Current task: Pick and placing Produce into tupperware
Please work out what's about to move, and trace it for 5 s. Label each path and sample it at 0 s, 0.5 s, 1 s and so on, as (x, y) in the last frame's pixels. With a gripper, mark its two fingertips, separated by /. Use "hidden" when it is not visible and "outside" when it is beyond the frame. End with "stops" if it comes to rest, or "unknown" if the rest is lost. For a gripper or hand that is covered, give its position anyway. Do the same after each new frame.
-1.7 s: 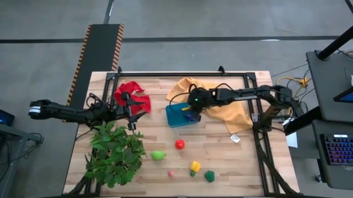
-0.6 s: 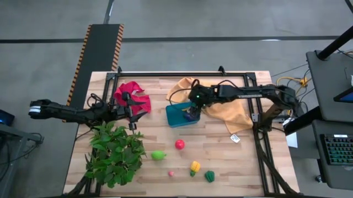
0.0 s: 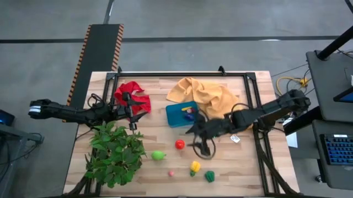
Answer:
robot's right gripper: (187, 144)/(186, 134) (178, 150)/(178, 135) (175, 147)/(178, 134) (177, 149)/(180, 137) (177, 152)/(180, 139) (177, 150)/(178, 142) (177, 147)/(179, 138) (178, 127)/(181, 118) (185, 113)/(188, 105) (189, 112)/(193, 104) (189, 110)/(193, 102)

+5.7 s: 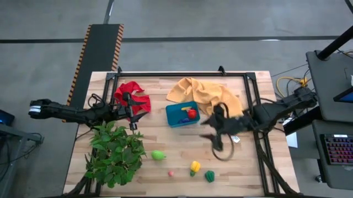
robot's right gripper: (199, 135)/(200, 124) (208, 170)/(207, 158) (211, 176)/(217, 167) (206, 179)/(213, 171) (207, 177)/(215, 171) (207, 180)/(215, 173) (207, 178)/(214, 172) (209, 176)/(214, 172) (208, 173)/(213, 169) (199, 154)/(203, 149) (189, 135)/(191, 129)

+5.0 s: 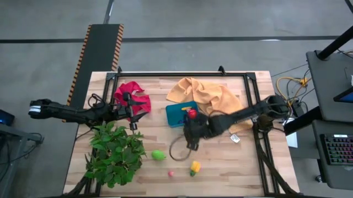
dark green toy pepper: hidden (187, 106) (185, 108) (184, 108) (178, 115) stops
robot's right gripper: (189, 135)/(191, 129) (188, 111)/(190, 105) (189, 111)/(191, 105) (189, 110)/(191, 104) (187, 110)/(190, 101) (189, 128)/(188, 117) (199, 163)/(192, 151) (199, 173)/(190, 160) (200, 174)/(192, 161) (197, 172)/(191, 161) (197, 172)/(192, 162)

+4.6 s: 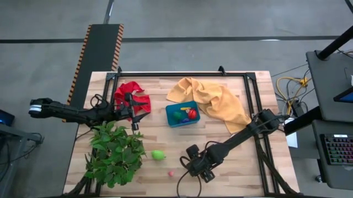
yellow toy with green top: hidden hidden hidden (187, 156) (182, 129) (184, 104) (187, 103) (189, 106) stops
robot's right gripper: (198, 172)/(192, 161) (197, 171)/(192, 162) (197, 171)/(193, 162) (191, 162)/(187, 154) (182, 131)/(179, 122) (184, 106)/(183, 98) (188, 108)/(188, 101) (189, 110)/(189, 101) (183, 112)/(184, 102) (184, 146)/(183, 135) (174, 171)/(172, 160)

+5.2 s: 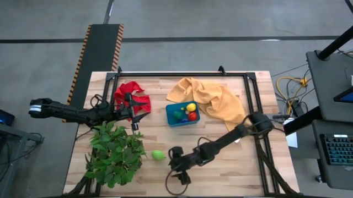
small pink toy fruit: (171, 173) (171, 173) (171, 173) hidden hidden hidden hidden hidden (181, 110) stops
robot's right gripper: (171, 175)/(169, 165) (172, 180)/(170, 170) (171, 179)/(170, 171) (171, 174)/(170, 169) (175, 168)/(174, 165) (176, 137)/(176, 135) (183, 111)/(183, 108) (180, 111)/(181, 104) (181, 106)/(181, 98) (191, 124)/(190, 114) (189, 127)/(189, 118)

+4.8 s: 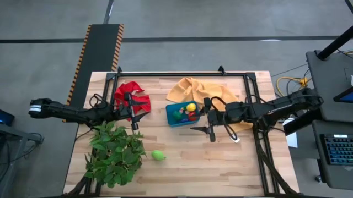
robot's left gripper: (148, 103)/(149, 111) (149, 107)/(150, 115) (163, 114)/(162, 122) (172, 122)/(169, 128) (171, 126)/(167, 132) (170, 137)/(163, 143) (167, 142)/(160, 148) (165, 142)/(158, 149) (163, 144)/(157, 152) (164, 149)/(158, 158) (165, 150)/(159, 158)

